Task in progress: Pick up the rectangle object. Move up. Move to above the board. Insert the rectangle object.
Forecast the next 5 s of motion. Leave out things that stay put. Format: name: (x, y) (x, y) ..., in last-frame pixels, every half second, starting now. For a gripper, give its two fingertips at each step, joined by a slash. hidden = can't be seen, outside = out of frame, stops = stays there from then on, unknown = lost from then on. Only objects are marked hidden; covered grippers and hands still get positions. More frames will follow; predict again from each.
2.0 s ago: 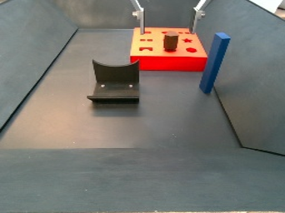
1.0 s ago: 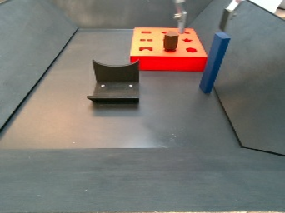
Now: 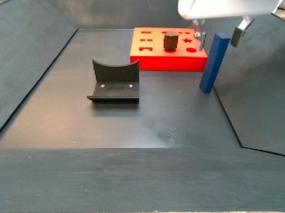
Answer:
blue rectangular block: (215, 63) (214, 62) (214, 62) (216, 57) (219, 46) (224, 31) (229, 16) (209, 7) hidden hidden hidden
gripper: (201, 49)/(231, 45) (206, 53)/(224, 50) (207, 52)/(220, 50) (208, 49)/(221, 47) (212, 35)/(226, 34) (218, 16)/(233, 15) outside outside outside outside outside

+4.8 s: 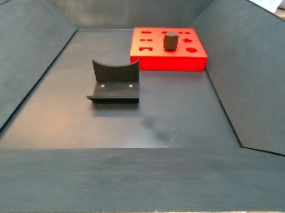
blue rectangular block: hidden hidden hidden (149, 2) (148, 4) (147, 7) (147, 10) (147, 14) (146, 15) stops
gripper: outside outside outside outside outside outside outside outside outside (144, 1)/(144, 4) (145, 8)/(144, 11)

